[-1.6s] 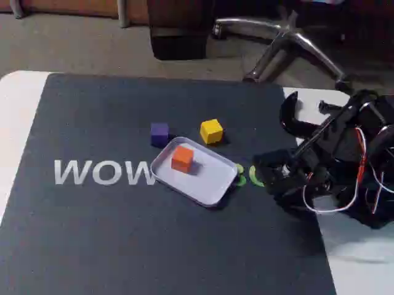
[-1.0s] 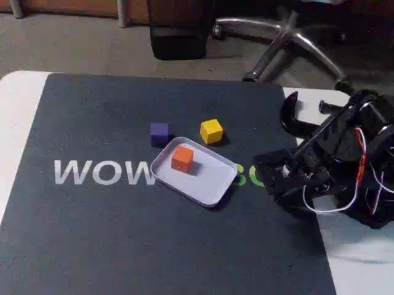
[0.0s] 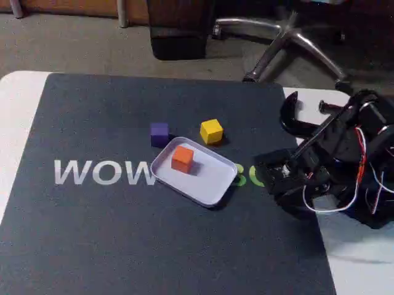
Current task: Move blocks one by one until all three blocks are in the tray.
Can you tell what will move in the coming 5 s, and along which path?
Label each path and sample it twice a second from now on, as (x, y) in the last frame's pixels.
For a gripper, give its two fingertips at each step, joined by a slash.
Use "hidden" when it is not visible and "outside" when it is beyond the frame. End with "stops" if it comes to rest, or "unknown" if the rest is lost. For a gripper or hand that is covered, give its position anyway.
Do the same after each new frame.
gripper: (276, 201)/(276, 201) (277, 203)/(277, 203) (261, 159)/(261, 159) (247, 125)/(247, 125) (241, 108)/(240, 110) (228, 89)/(228, 93) (206, 100)/(206, 116) (216, 89)/(221, 107) (219, 101)/(229, 119) (224, 111)/(240, 137) (210, 119)/(223, 146)

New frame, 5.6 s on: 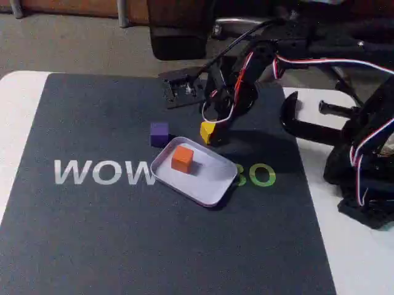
yellow cube: (211, 132) (211, 131) (208, 128) (196, 122) (197, 118) (201, 125) (206, 143) (224, 173) stops
orange cube: (182, 159) (182, 159) (182, 159) (182, 159) (182, 159) (182, 159) (180, 159) (172, 158) stops
gripper: (198, 115)/(208, 142) (201, 111)/(213, 137) (203, 116)/(214, 140) (194, 121)/(198, 134) (188, 102)/(190, 117) (198, 123)/(205, 138) (191, 126)/(203, 151) (190, 124)/(205, 165) (165, 121)/(160, 153) (163, 114)/(155, 142) (156, 119)/(148, 144)

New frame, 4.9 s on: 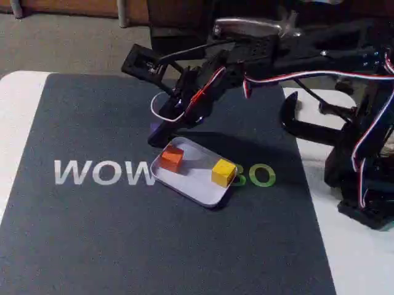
yellow cube: (224, 173) (224, 173) (224, 173) (224, 173) (224, 173) (220, 173) (216, 173) stops
purple cube: (159, 135) (160, 133) (177, 134) (195, 135) (212, 136) (202, 148) (195, 158) stops
gripper: (155, 117)/(147, 142) (154, 122)/(148, 141) (153, 121)/(150, 131) (167, 115)/(167, 128) (205, 129)/(211, 144) (204, 133)/(215, 156) (214, 124)/(244, 190) (211, 120)/(212, 123) (226, 124)/(226, 124) (244, 154)/(244, 154) (268, 179)/(268, 179)

